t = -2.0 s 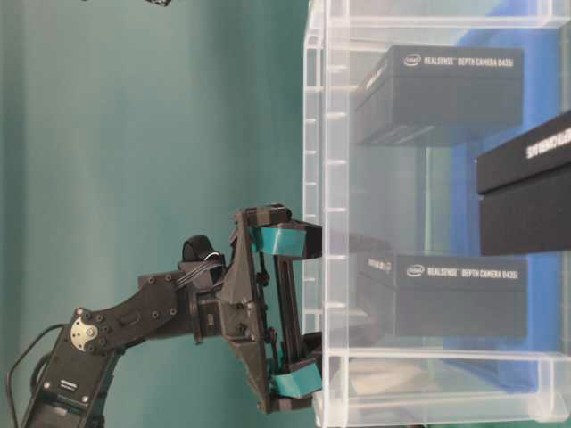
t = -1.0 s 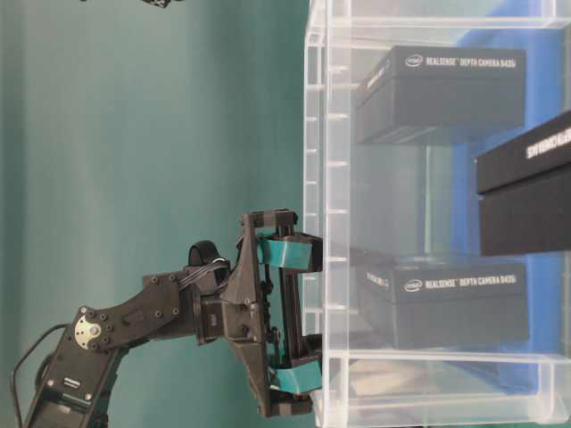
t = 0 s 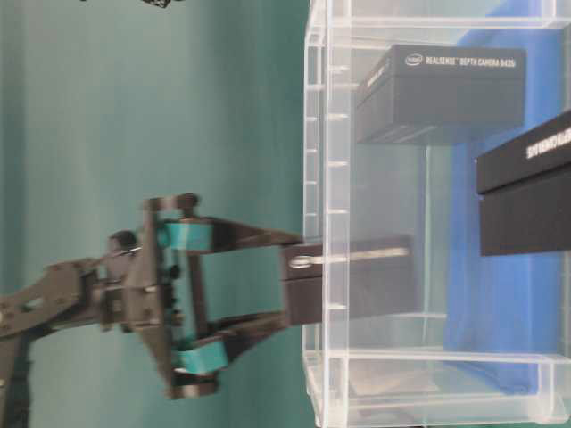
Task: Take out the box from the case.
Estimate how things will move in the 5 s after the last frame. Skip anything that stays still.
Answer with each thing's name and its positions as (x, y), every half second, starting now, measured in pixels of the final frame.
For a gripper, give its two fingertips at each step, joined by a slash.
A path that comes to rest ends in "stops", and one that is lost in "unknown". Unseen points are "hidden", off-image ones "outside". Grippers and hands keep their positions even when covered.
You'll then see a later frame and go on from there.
black RealSense camera box: (349, 279) (263, 289) (206, 295) (206, 295) (206, 295) (205, 298) (189, 298) (188, 339) (180, 391) (199, 414) (327, 426)
robot's left gripper: (303, 301)/(296, 242) (201, 312)/(190, 253) (181, 316)/(170, 257) (180, 316)/(170, 257) (181, 317)/(170, 258) (180, 317)/(170, 257) (162, 322)/(150, 253) (159, 368)/(147, 284) outside/(140, 324) outside/(143, 338) outside/(240, 387)

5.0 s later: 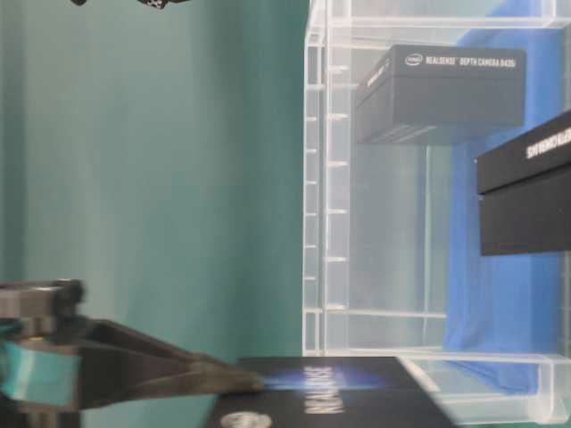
black RealSense camera box: (326, 426) (473, 426) (557, 426) (569, 426) stops
robot's left gripper: outside/(239, 387) outside/(376, 404) outside/(518, 398) outside/(542, 405) outside/(557, 397) outside/(541, 399) outside/(364, 365) outside/(181, 372) outside outside outside

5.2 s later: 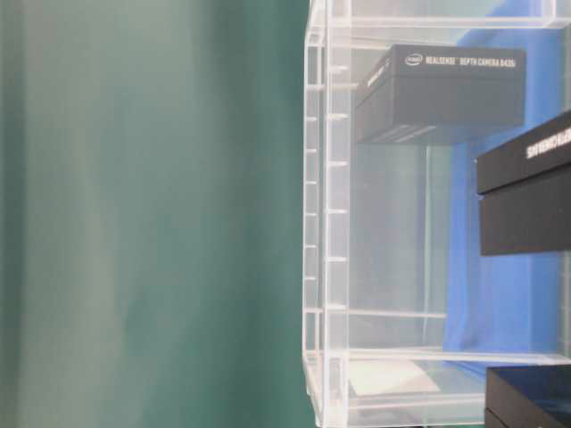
robot's right gripper: outside outside outside outside outside (277, 60)/outside (281, 136)/(297, 42) (288, 150)/(304, 55) (290, 151)/(306, 57) (290, 153)/(306, 60) (290, 154)/(307, 61)

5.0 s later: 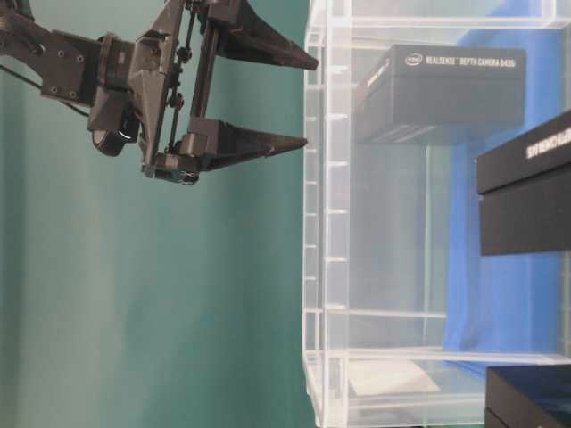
black RealSense camera box: (441, 95) (441, 95) (441, 95) (441, 95) (441, 95) (441, 95) (441, 95) (420, 95) (393, 94) (367, 94) (310, 84)
robot's right gripper: (290, 154)/(307, 61) (290, 154)/(307, 61) (298, 155)/(313, 62) (323, 159)/(334, 66) (349, 151)/(361, 59) (372, 157)/(383, 66) (386, 159)/(395, 69) (387, 149)/(393, 82) (378, 155)/(386, 89) (315, 145)/(322, 76) (230, 135)/(239, 66)

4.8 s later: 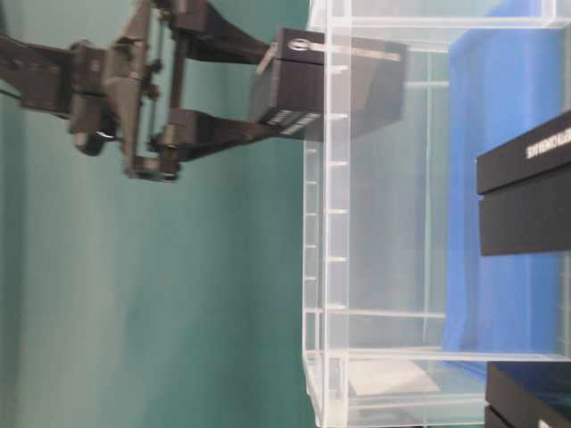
black RealSense camera box: (329, 86) (287, 83) (245, 80) (235, 79) (235, 79) (226, 68) (216, 40) (219, 10) (290, 5) (378, 0) (512, 0)
robot's right gripper: (265, 134)/(273, 65) (196, 133)/(204, 63) (176, 129)/(183, 58) (176, 129)/(182, 58) (175, 128)/(182, 58) (161, 123)/(169, 51) (150, 110)/(157, 28) (122, 72)/outside (108, 29)/outside (295, 27)/outside outside

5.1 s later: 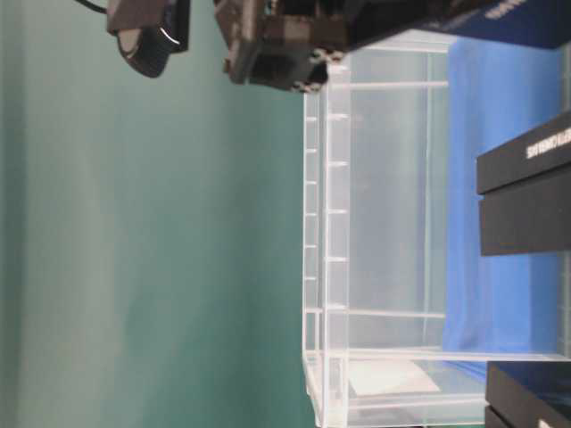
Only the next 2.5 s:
black RealSense camera box: (544, 0) (569, 0) stops
robot's right gripper: (480, 3)/outside (489, 13)/outside (478, 28)/outside (451, 25)/outside (302, 25)/outside (176, 13)/outside

